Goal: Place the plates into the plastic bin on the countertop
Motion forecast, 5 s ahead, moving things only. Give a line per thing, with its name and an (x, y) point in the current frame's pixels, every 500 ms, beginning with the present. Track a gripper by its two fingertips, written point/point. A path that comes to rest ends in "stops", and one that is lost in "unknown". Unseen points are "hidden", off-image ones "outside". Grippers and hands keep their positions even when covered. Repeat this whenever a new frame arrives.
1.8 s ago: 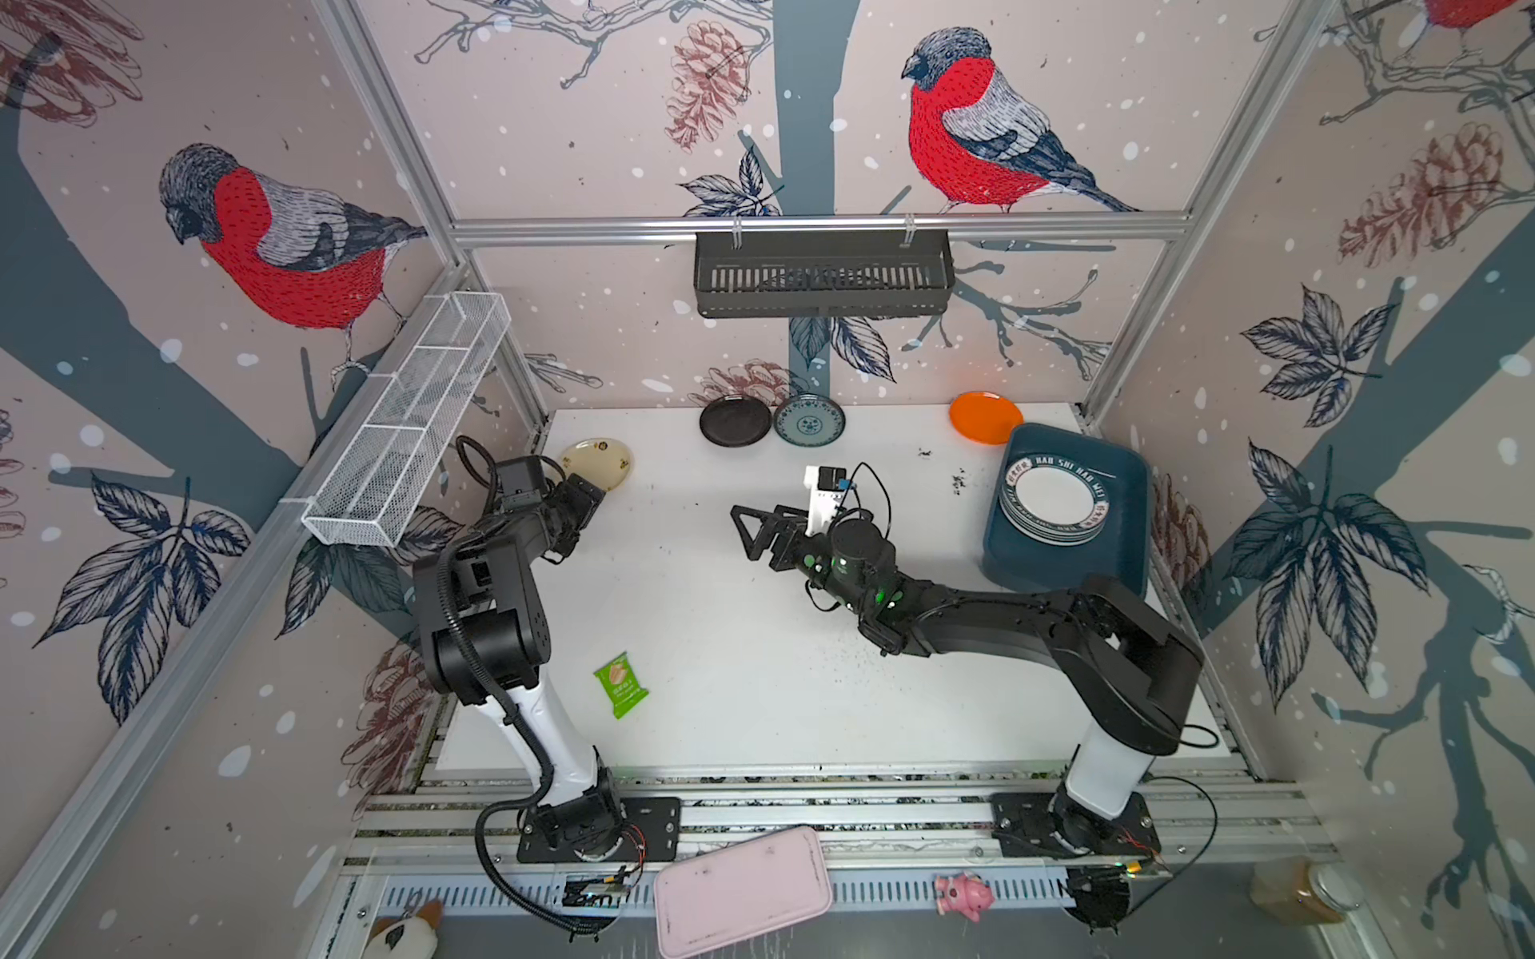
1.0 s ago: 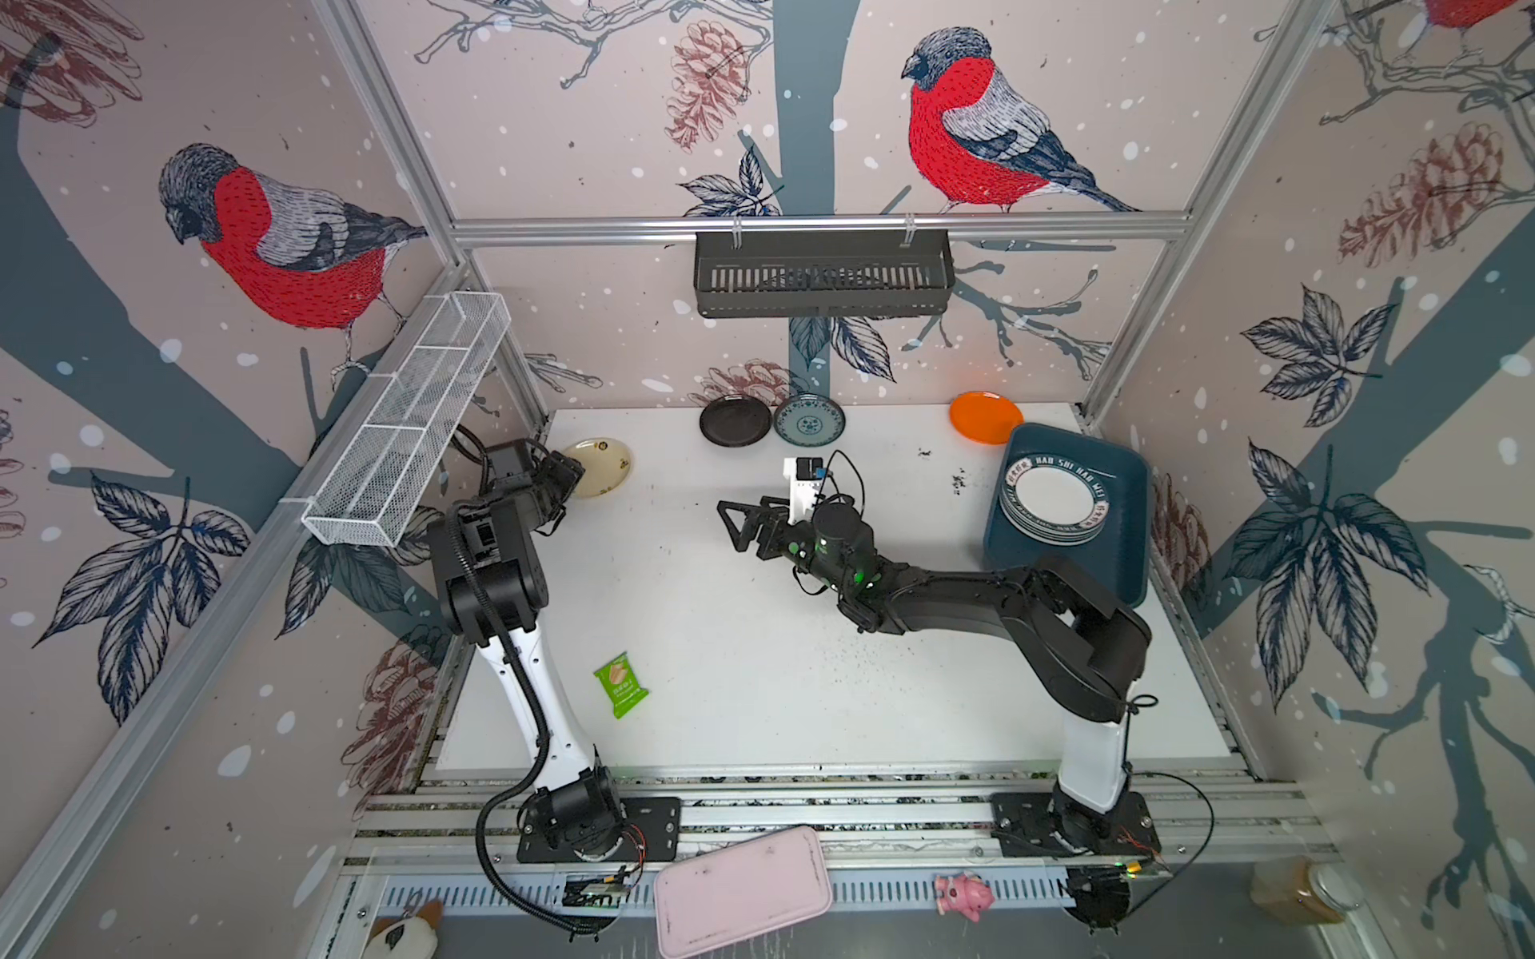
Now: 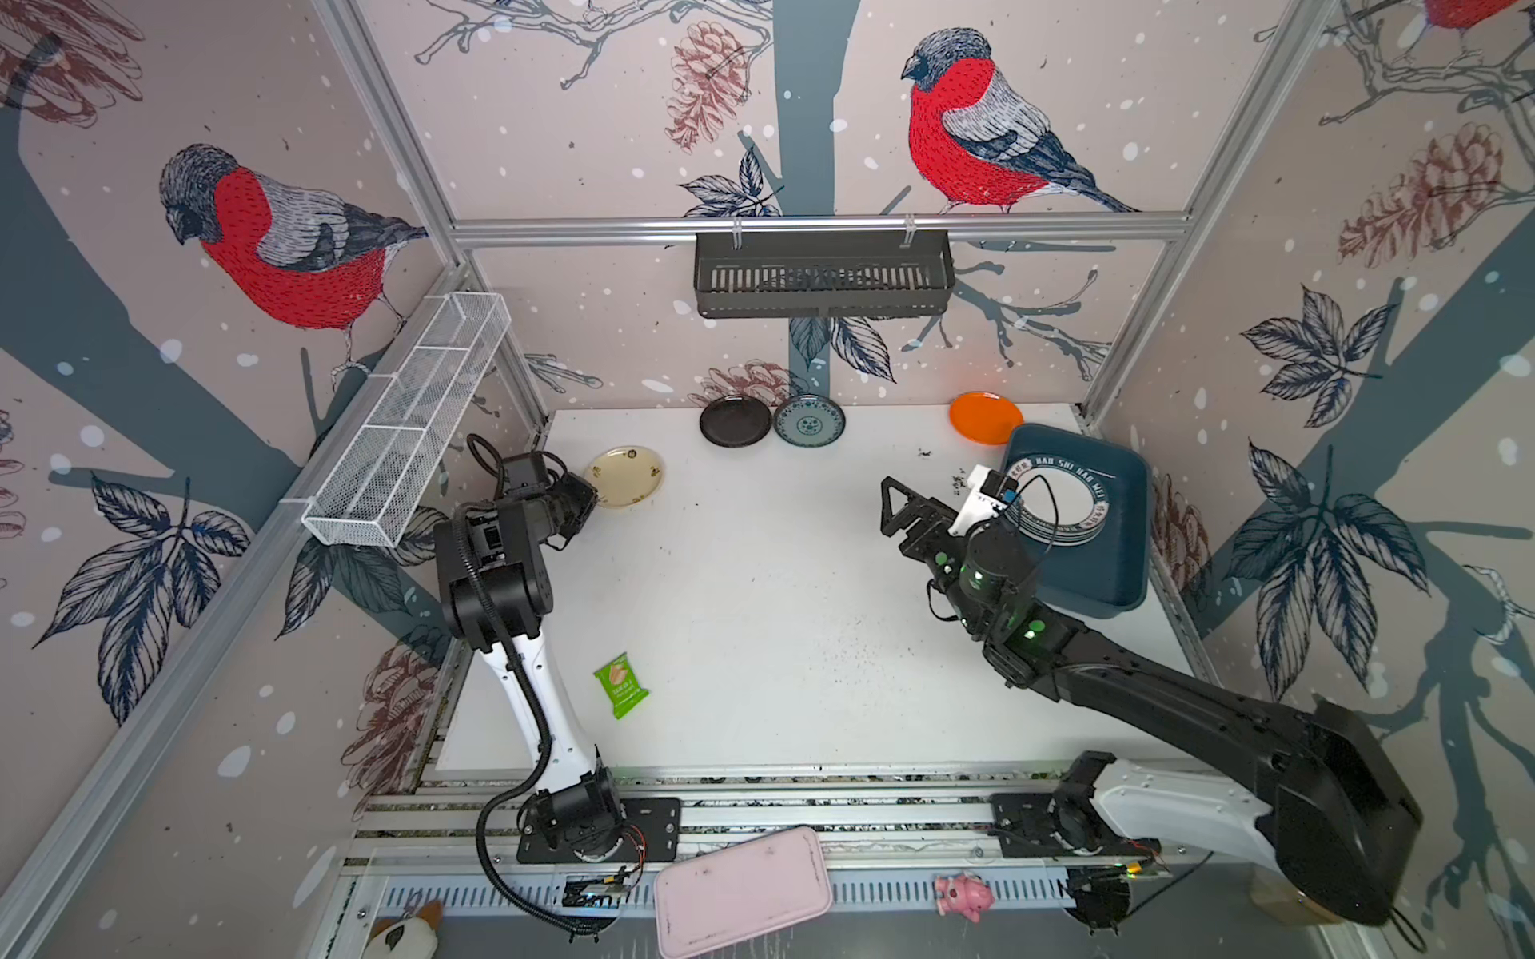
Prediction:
cream plate: (624, 475) (700, 487) (763, 511) (770, 515) (774, 519) (799, 521) (911, 493) (1034, 508) (1048, 501) stops
robot's left gripper: (595, 498)/(596, 495) (665, 504)/(666, 502) (720, 521)/(722, 519) (727, 519)/(729, 518) (729, 522)/(732, 520) (710, 524)/(746, 502) (776, 529)/(816, 527) (866, 604)/(900, 637) (885, 640)/(917, 683) (877, 632)/(912, 677) (873, 627)/(909, 672)
robot's right gripper: (886, 481)/(923, 499) (883, 508)/(917, 531) (862, 511)/(899, 533) (815, 506)/(847, 520) (814, 516)/(815, 516) (837, 520)/(838, 521) (951, 506)/(952, 507) (1066, 529)/(1066, 530) (1084, 518)/(1085, 520) (1086, 499)/(1086, 501) (1092, 500)/(1092, 501)

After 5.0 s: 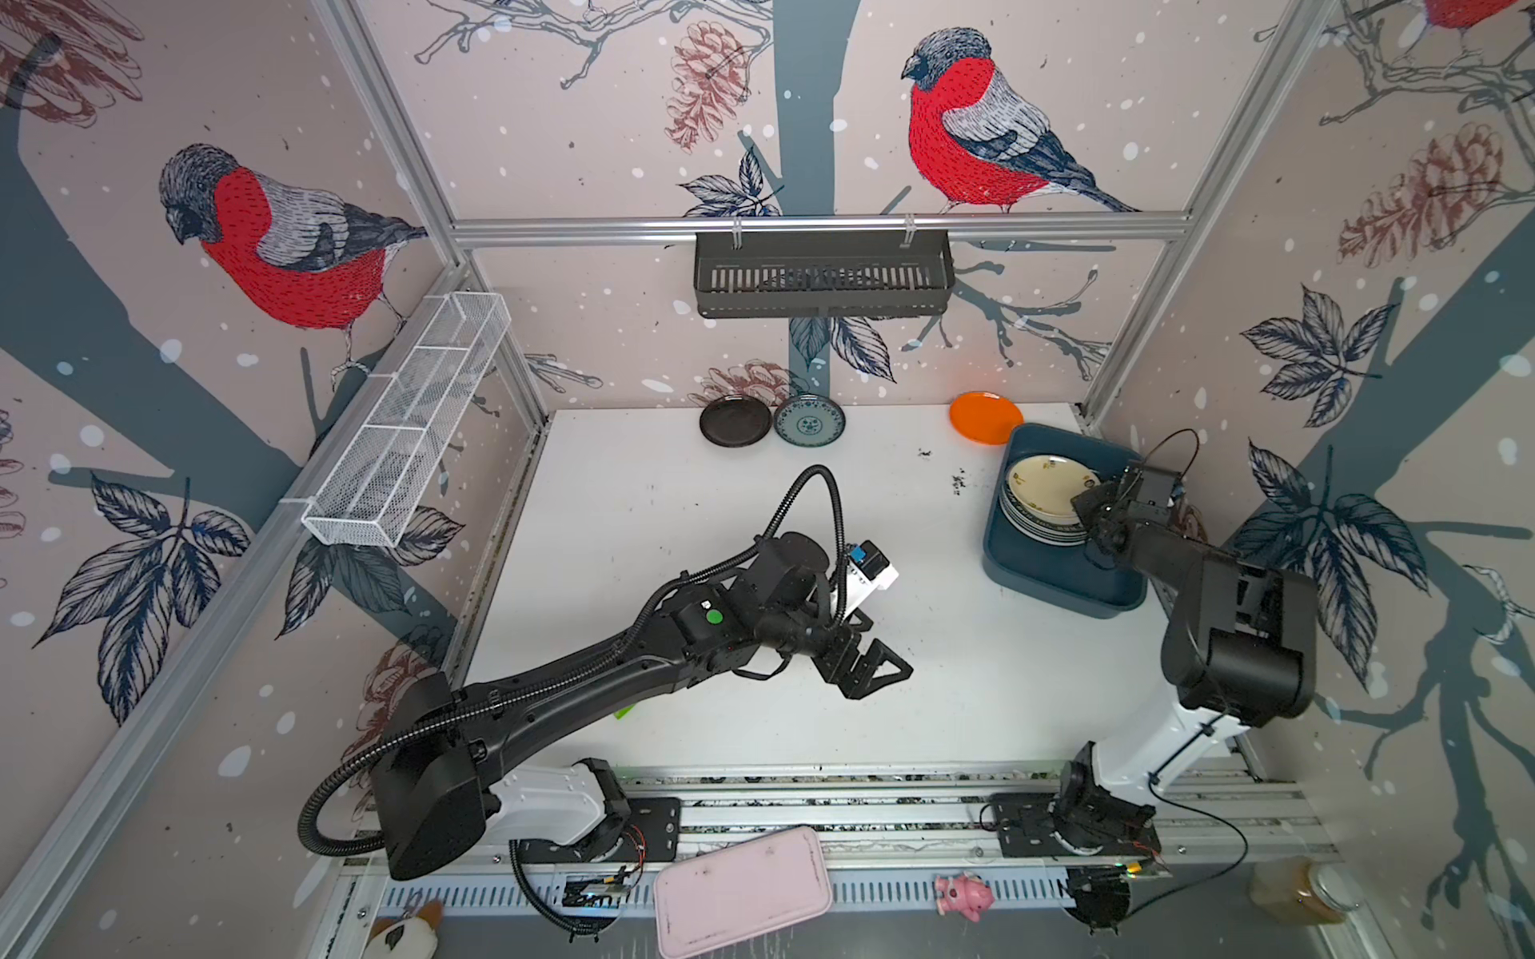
robot's left gripper: (873, 627)/(909, 672) (870, 620)/(907, 665) (826, 577)/(874, 613) (744, 523)/(793, 525) (705, 497)/(746, 477) (710, 436)/(743, 415) (694, 447)/(725, 426) (702, 447)/(727, 429) (711, 439)/(719, 432) (713, 444)/(715, 443) (710, 446)/(712, 444)
robot's right gripper: (1092, 500)/(1092, 501) (1086, 487)/(1096, 506) (1061, 458)/(1089, 498) (923, 496)/(959, 521) (892, 494)/(933, 512) (863, 488)/(905, 500) (838, 480)/(882, 492) (817, 475)/(862, 487) (829, 473)/(875, 488) (845, 478)/(890, 496) (845, 495)/(887, 515)

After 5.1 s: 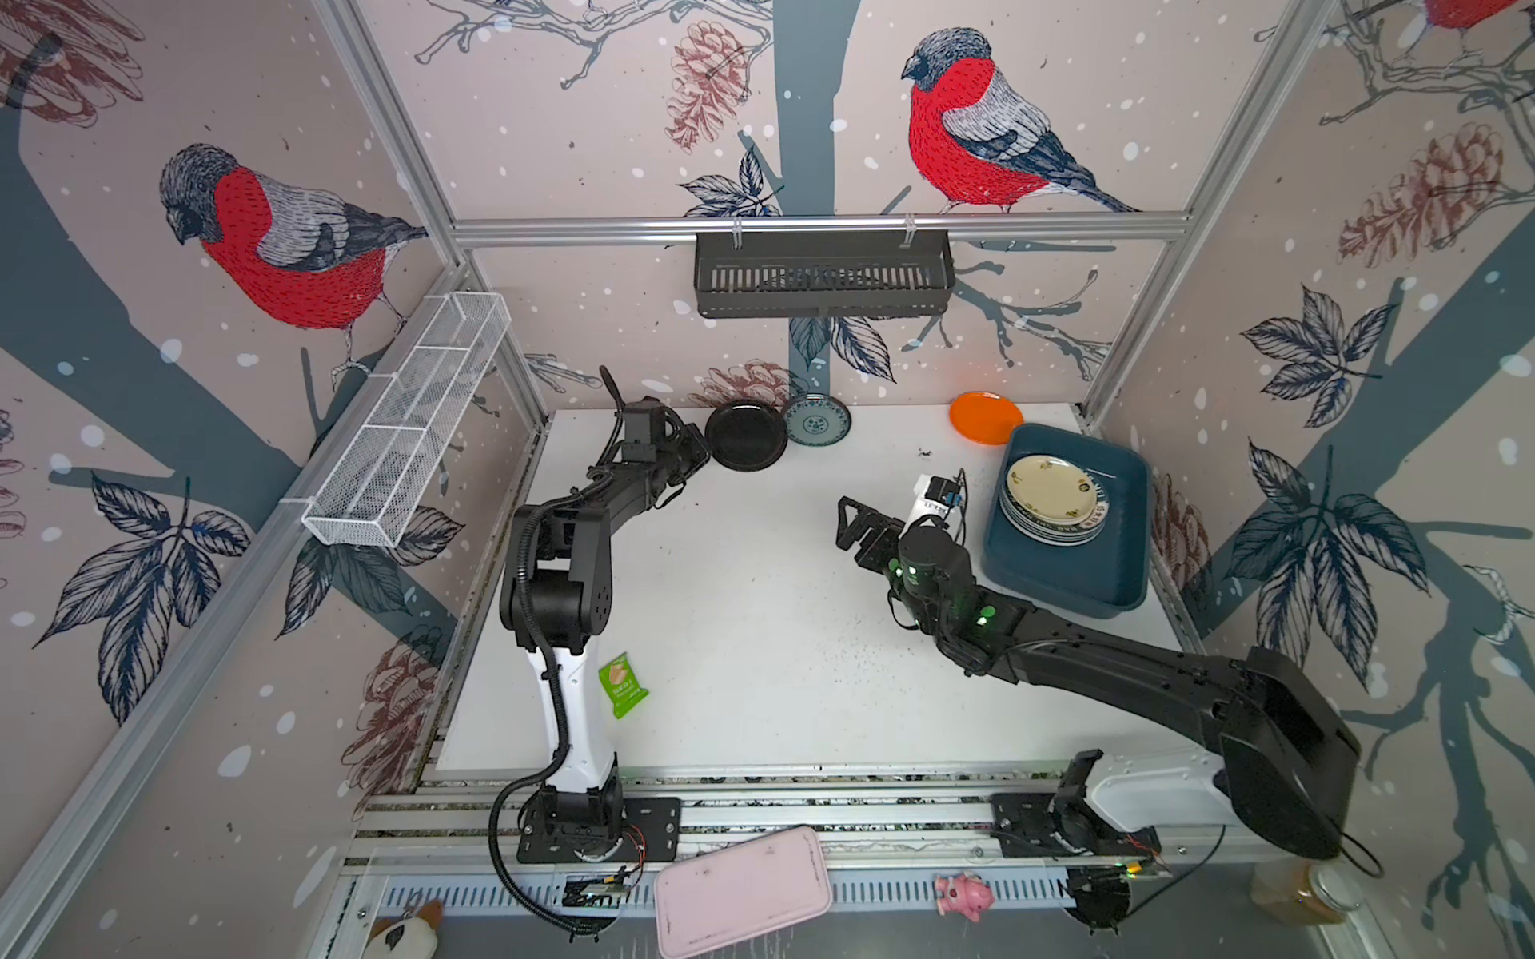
black plate: (746, 434) (763, 436) (784, 477) (789, 491) (823, 496) (946, 476) (1040, 479) (1057, 483) stops
robot's left gripper: (711, 445)/(712, 443) (724, 445)/(726, 443) (739, 481)/(741, 480) (745, 492)/(748, 491) (732, 491)/(759, 480) (832, 536)/(865, 544) (882, 580)/(914, 601) (879, 580)/(912, 601) (872, 578)/(908, 599) (869, 580)/(906, 600) (850, 567)/(896, 588)
robot's right gripper: (841, 500)/(883, 520) (840, 501)/(877, 521) (820, 498)/(850, 514) (817, 504)/(824, 508) (848, 508)/(849, 510) (973, 487)/(974, 489) (1085, 496)/(1086, 499) (1083, 480)/(1084, 482) (1082, 488)/(1083, 490) (1076, 482)/(1085, 498) (1078, 468)/(1098, 498)

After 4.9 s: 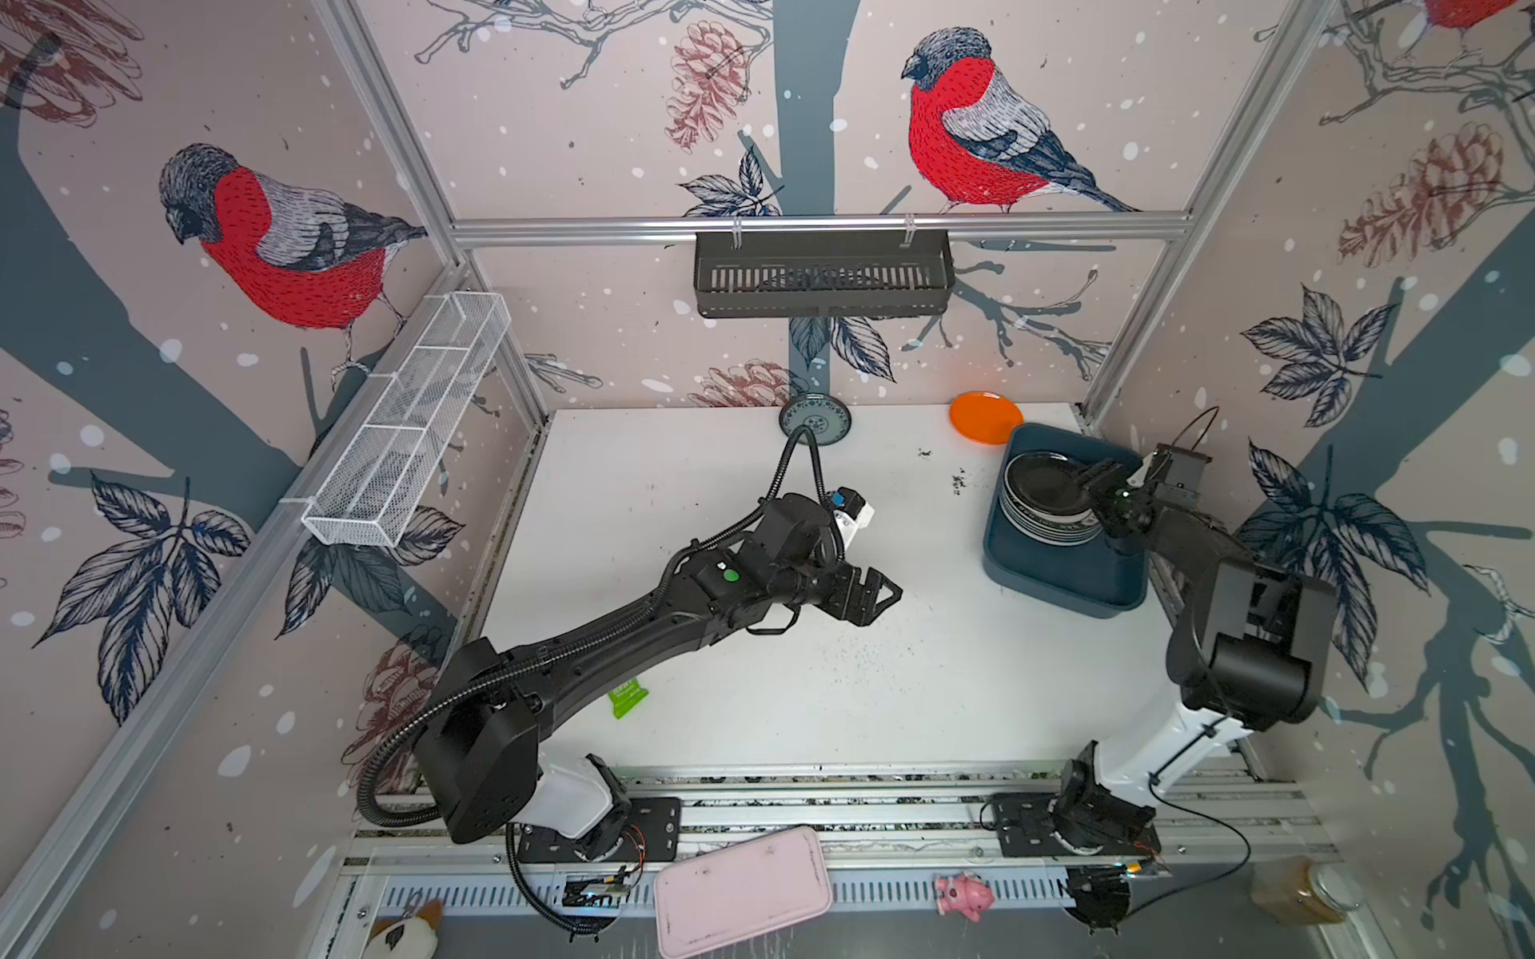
blue patterned plate: (815, 420) (815, 420) (815, 420) (815, 420) (815, 420) (815, 420) (820, 420) (828, 421) (830, 426) (832, 431) (832, 460)
robot's left gripper: (856, 572)/(900, 594) (811, 545)/(858, 555) (763, 495)/(811, 485) (767, 464)/(808, 449) (770, 452)/(804, 437) (778, 447)/(807, 430) (792, 431)/(812, 412) (796, 428)/(808, 414) (800, 427)/(805, 422) (801, 435)/(802, 433) (795, 466)/(797, 465)
robot's right gripper: (1078, 468)/(1097, 498) (1027, 454)/(1059, 488) (958, 453)/(998, 473) (934, 470)/(979, 486) (899, 444)/(944, 460) (875, 412)/(910, 433) (866, 423)/(889, 445) (873, 418)/(895, 440) (875, 420)/(893, 443) (875, 419)/(893, 443) (867, 410)/(895, 430)

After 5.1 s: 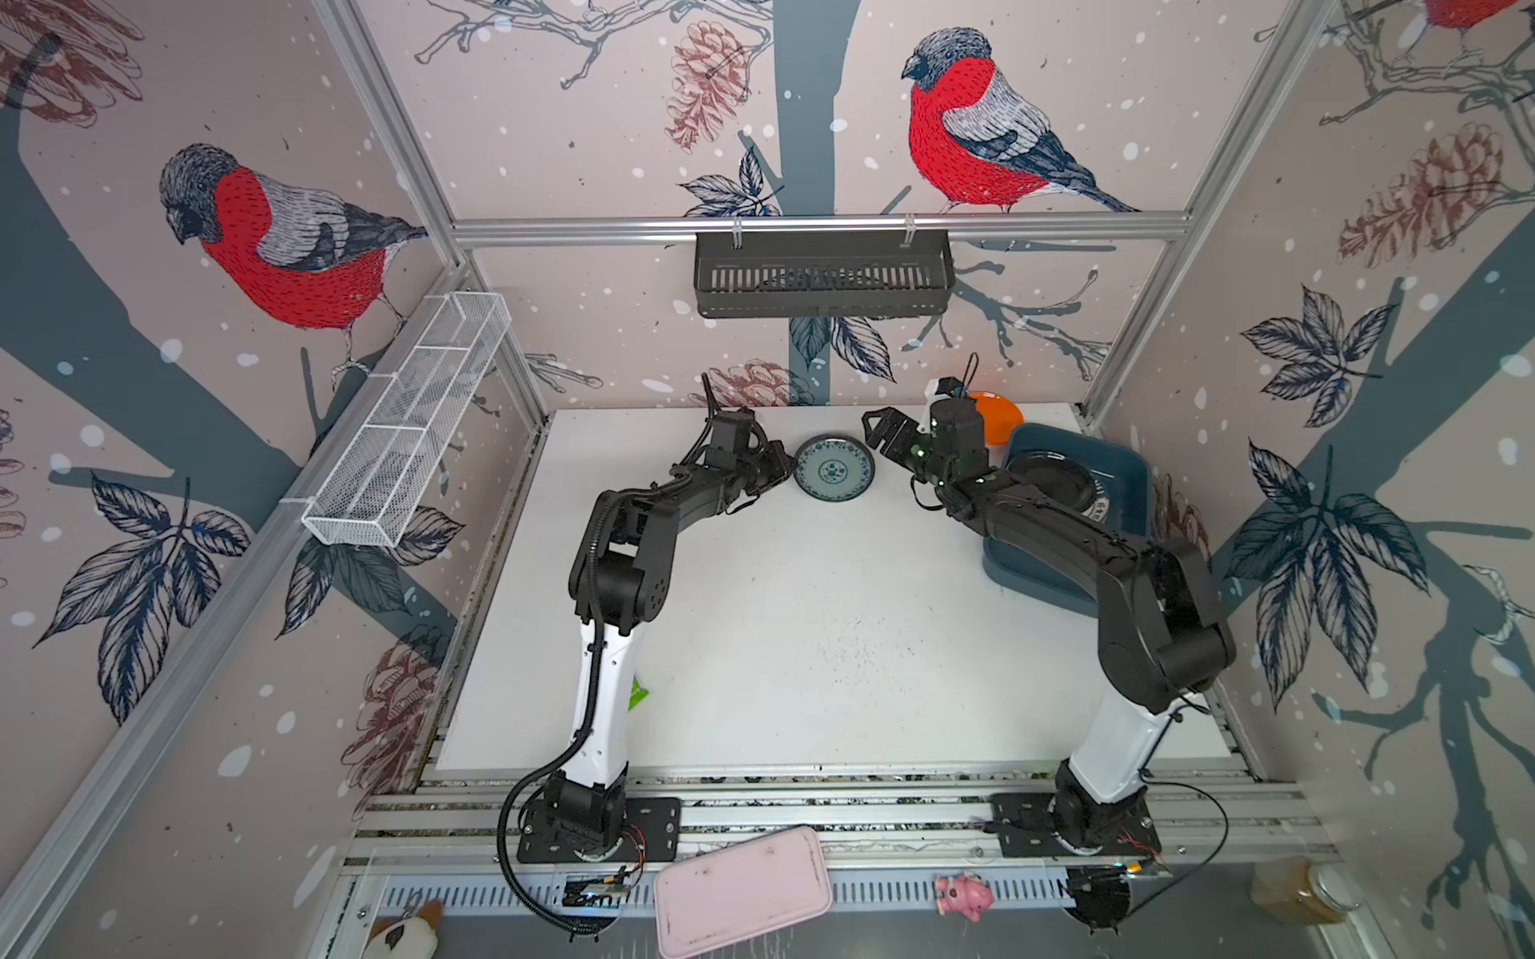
blue patterned plate: (832, 468) (876, 487) (917, 506) (926, 506) (949, 505) (991, 495) (1037, 486) (1064, 483) (1058, 483) stops
robot's left gripper: (796, 464)/(798, 463) (841, 471)/(843, 471) (879, 484)/(881, 483) (888, 482)/(890, 482) (889, 484)/(891, 484) (874, 468)/(901, 473) (880, 459)/(904, 472) stops
robot's right gripper: (866, 416)/(898, 435) (906, 476)/(942, 495) (956, 508)/(989, 530) (961, 514)/(972, 522) (965, 520)/(966, 521) (995, 512)/(996, 513) (1090, 509)/(1090, 510) (1099, 502)/(1100, 503) (1093, 495)/(1094, 497) stops

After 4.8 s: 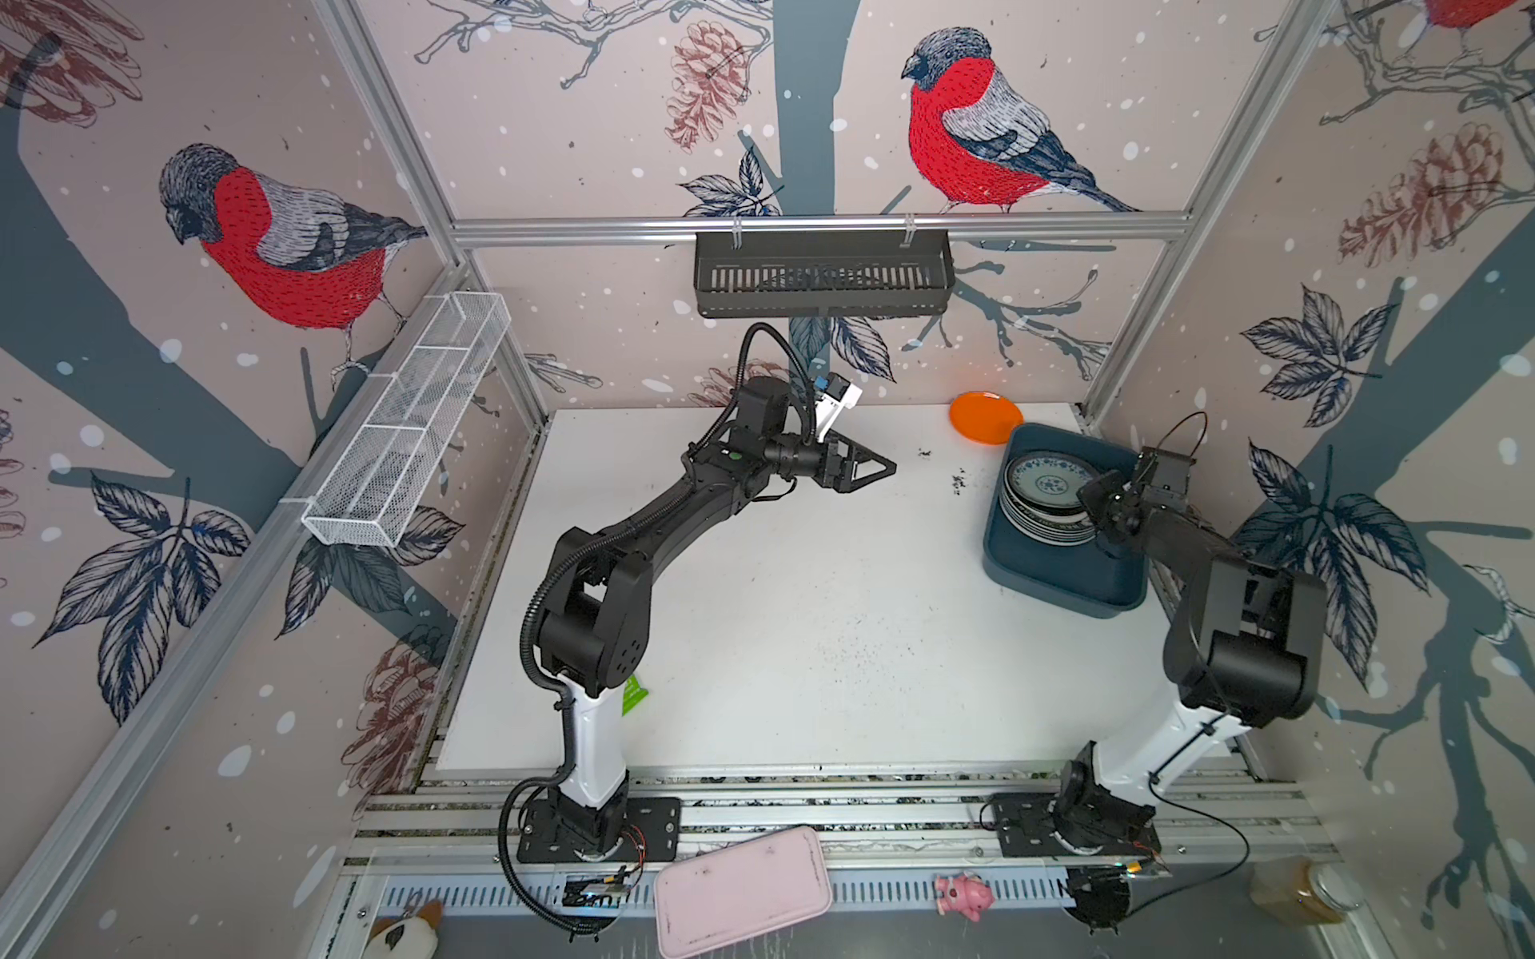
orange plate: (986, 417) (986, 417) (986, 417) (986, 417) (986, 417) (986, 417) (986, 417) (986, 417) (986, 417) (985, 414) (952, 410)
robot's left gripper: (873, 455)/(895, 468) (872, 455)/(894, 469) (872, 456)/(894, 470) (872, 455)/(894, 469) (872, 455)/(894, 468) (867, 452)/(888, 464) (847, 455)/(873, 468) (836, 458)/(864, 470) (834, 458)/(864, 469) (827, 459)/(857, 469) (797, 451)/(828, 458)
robot's right gripper: (1089, 490)/(1092, 494) (1085, 484)/(1092, 496) (1081, 481)/(1092, 499) (1080, 473)/(1096, 497) (1074, 436)/(1103, 474) (1006, 397)/(1042, 433) (941, 375)/(976, 401) (946, 378)/(975, 406) (949, 389)/(973, 422) (935, 394)/(958, 427) (892, 406)/(919, 435)

